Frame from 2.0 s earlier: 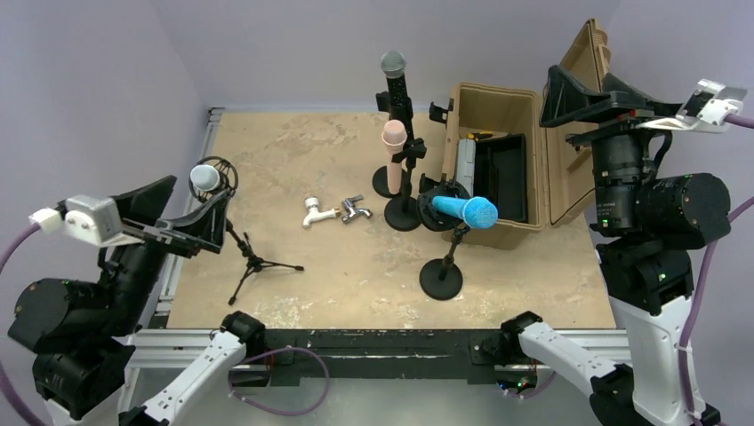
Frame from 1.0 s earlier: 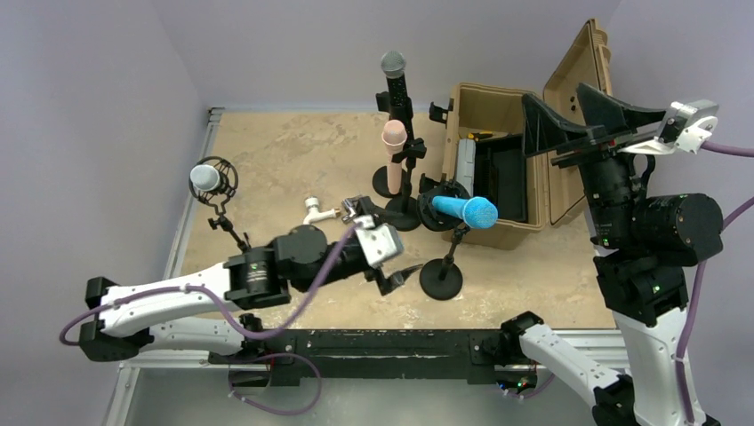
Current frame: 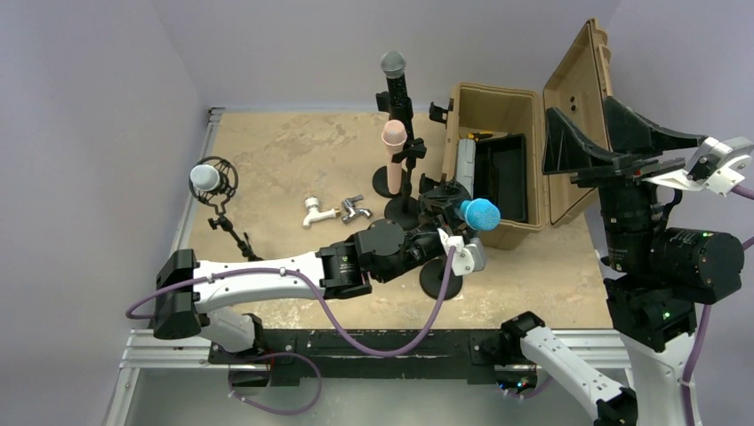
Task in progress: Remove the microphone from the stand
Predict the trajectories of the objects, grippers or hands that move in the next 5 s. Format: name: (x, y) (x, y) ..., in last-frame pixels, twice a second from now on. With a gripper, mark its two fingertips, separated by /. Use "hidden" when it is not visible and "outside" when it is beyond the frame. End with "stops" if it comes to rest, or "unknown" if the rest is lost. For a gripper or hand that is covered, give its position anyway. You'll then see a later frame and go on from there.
blue microphone: (467, 209) (474, 211) (474, 204) (409, 159) (335, 130) (320, 138) (320, 148) (331, 183) (359, 246) (379, 273) (383, 275)
robot's left gripper: (469, 195)/(480, 224) (470, 193)/(476, 208) (473, 186)/(479, 203) (440, 158)/(450, 177) (318, 112)/(331, 120) (319, 137)/(331, 135) (315, 150)/(327, 149) (320, 178)/(331, 178) (355, 254)/(367, 253) (374, 274)/(385, 273) (373, 276)/(390, 273)
robot's right gripper: (550, 102)/(604, 92) (548, 102)/(601, 93) (546, 103)/(599, 93) (541, 104)/(594, 93) (506, 101)/(556, 89) (492, 101)/(540, 90) (497, 103)/(546, 92) (492, 103)/(541, 92) (485, 105)/(532, 94) (484, 108)/(530, 97) (482, 118)/(527, 107)

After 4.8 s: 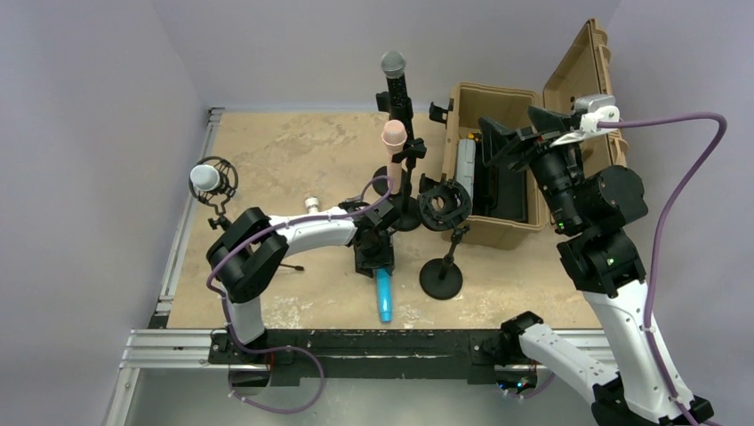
robot's left gripper: (373, 275)/(389, 273) (366, 277)/(390, 274) (370, 261)/(400, 262) (394, 235)/(412, 246) (408, 219)/(426, 225) (408, 217)/(427, 220) (395, 217)/(415, 225) (389, 216)/(409, 226) (382, 215)/(403, 227) (380, 219)/(401, 231) (386, 225)/(408, 236)
robot's right gripper: (482, 116)/(528, 105) (479, 118)/(523, 109) (463, 145)/(501, 141) (469, 192)/(503, 187) (461, 199)/(486, 192) (457, 204)/(477, 200) (460, 223)/(480, 221) (457, 224)/(472, 222) (453, 222)/(465, 221) (454, 224)/(462, 223) (451, 225)/(475, 227)

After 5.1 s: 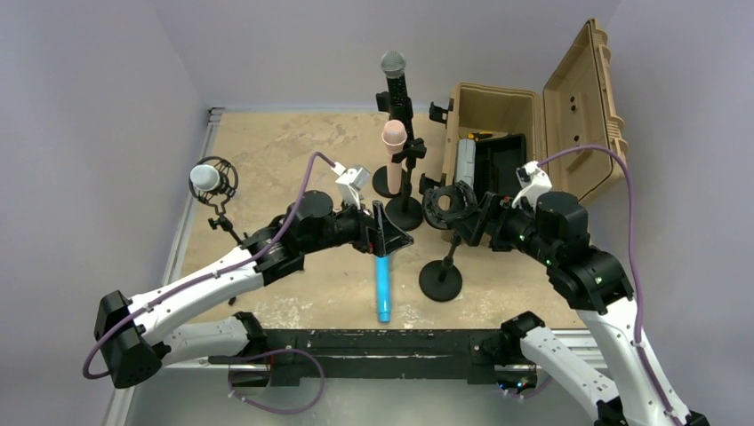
robot's left gripper: (390, 230)/(412, 239) (421, 242)/(447, 244) (433, 235)/(461, 233) (438, 227)/(464, 225) (443, 237)/(467, 235) (449, 241)/(471, 237) (449, 255)/(469, 247) (445, 258)/(466, 249) (408, 275)/(439, 277) (425, 247)/(451, 248) (431, 243)/(457, 240)
robot's right gripper: (455, 223)/(481, 225) (485, 205)/(511, 202) (504, 192)/(532, 186) (508, 192)/(535, 185) (504, 191)/(532, 184) stops

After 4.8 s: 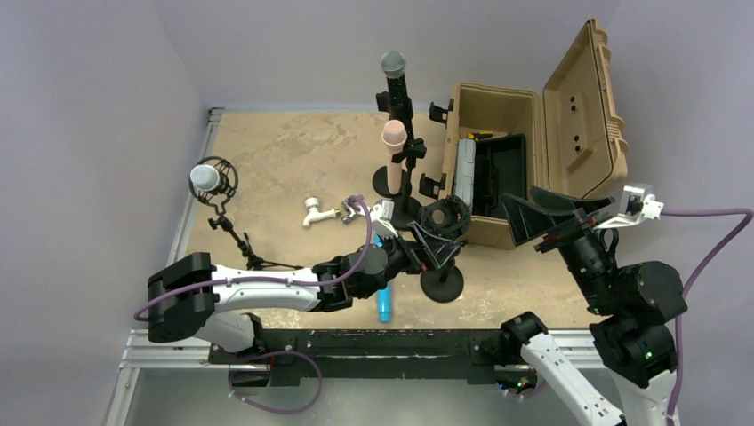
robot's left gripper: (431, 244)/(456, 242) (432, 244)/(457, 240) (435, 253)/(459, 243) (429, 260)/(455, 252) (416, 230)/(448, 245) (341, 189)/(377, 210) (258, 180)/(304, 195) (157, 184)/(211, 173) (181, 184)/(219, 171) (192, 181)/(218, 172) (193, 180)/(216, 172)
robot's right gripper: (502, 190)/(529, 183) (503, 189)/(529, 182) (499, 187)/(526, 180) (495, 187)/(521, 180) (469, 184)/(496, 178) (444, 177)/(472, 171) (393, 187)/(416, 173) (376, 195)/(399, 179) (388, 191)/(411, 175) (392, 189)/(417, 174) (393, 188)/(419, 173)

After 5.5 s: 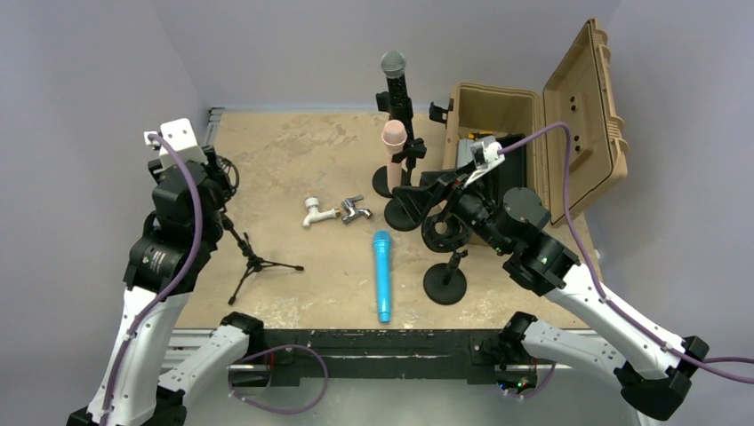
white microphone: hidden (172, 173) (140, 160) (252, 174) (320, 237) (351, 268) (359, 272) stops
robot's left gripper: (184, 172)/(209, 166) (134, 169)/(162, 159) (89, 166)/(120, 154) (217, 143)/(242, 145) (306, 206)/(323, 213) (344, 232)/(359, 236) (352, 237)/(367, 238) (352, 240)/(367, 241) (342, 227)/(371, 228) (272, 190)/(307, 203) (189, 218)/(230, 219)
robot's right gripper: (394, 187)/(421, 173) (394, 187)/(421, 172) (391, 187)/(418, 173) (393, 187)/(419, 172) (400, 188)/(427, 173) (408, 189)/(436, 175) (412, 187)/(440, 175) (410, 189)/(438, 177) (406, 190)/(434, 178) (371, 201)/(398, 187) (274, 255)/(295, 241)

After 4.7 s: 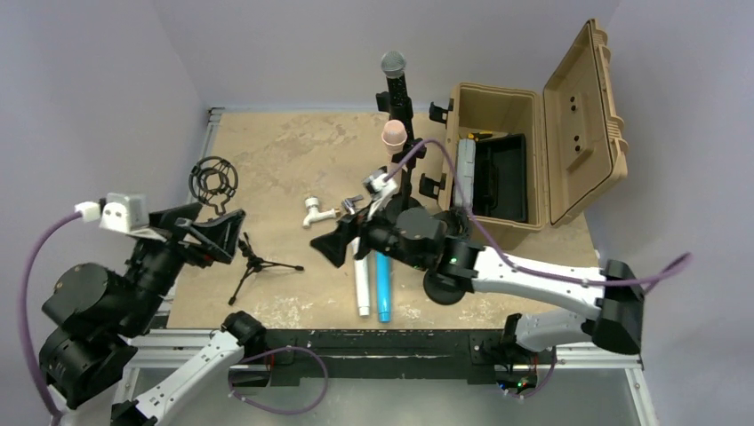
black tripod stand with shock mount: (234, 228) (234, 228) (234, 228) (232, 228) (230, 227) (231, 219) (244, 217) stops
robot's left gripper: (204, 201)/(243, 208) (189, 230)/(229, 230) (184, 240)/(223, 240) (175, 243)/(216, 244) (171, 243)/(213, 244) (166, 243)/(208, 244) (158, 244)/(202, 244) (156, 245)/(200, 245) (164, 241)/(208, 241) (185, 236)/(227, 238) (187, 235)/(229, 237)
robot's right gripper: (312, 240)/(337, 221) (244, 263)/(264, 254) (233, 259)/(250, 255) (238, 252)/(246, 251) (241, 249)/(245, 248) (243, 240)/(248, 238) (252, 241)/(257, 237) (252, 240)/(257, 236) (238, 247)/(261, 227) (250, 236)/(268, 227) (254, 242)/(267, 239)

